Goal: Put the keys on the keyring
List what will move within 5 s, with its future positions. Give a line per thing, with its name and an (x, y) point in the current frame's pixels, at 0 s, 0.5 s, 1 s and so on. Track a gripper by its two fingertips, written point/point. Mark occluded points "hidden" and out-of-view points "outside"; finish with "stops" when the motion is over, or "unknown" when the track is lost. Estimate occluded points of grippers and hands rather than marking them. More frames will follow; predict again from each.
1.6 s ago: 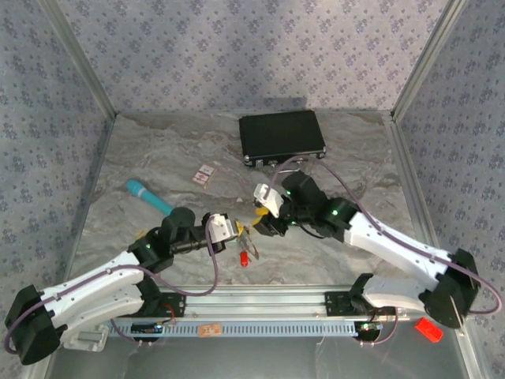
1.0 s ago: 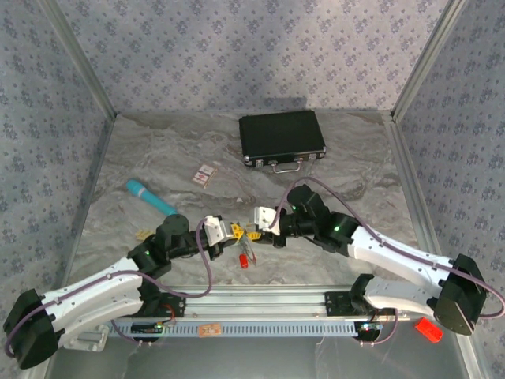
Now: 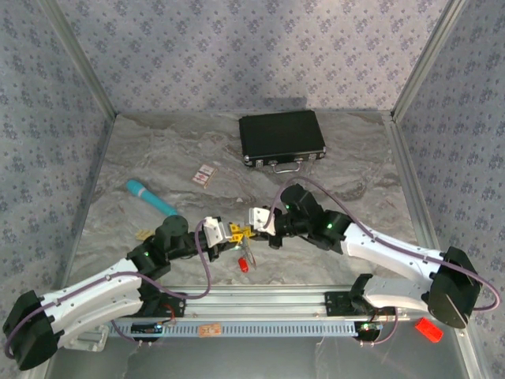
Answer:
robot's right gripper: (245, 232)/(245, 232) (245, 228)/(245, 228) (248, 233)/(249, 222) (246, 231)/(247, 224) (249, 232)/(250, 225) (251, 232)/(251, 231) (250, 234)/(250, 226) (246, 231)/(246, 231) (245, 230)/(245, 230) (247, 235)/(248, 221) (245, 231)/(246, 222)

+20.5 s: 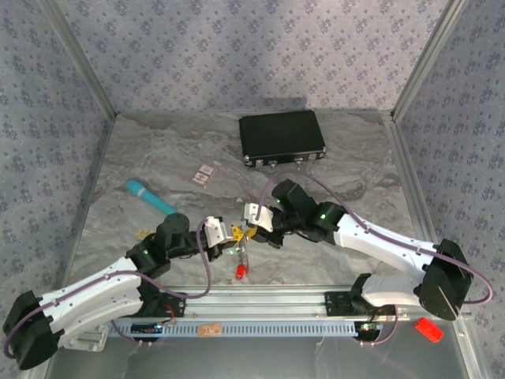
robot's right gripper: (249, 235)/(249, 233) (249, 236)/(249, 229) (248, 232)/(248, 232) (247, 231)/(247, 231) (251, 232)/(251, 223) (245, 230)/(245, 224) (247, 230)/(247, 230) stops

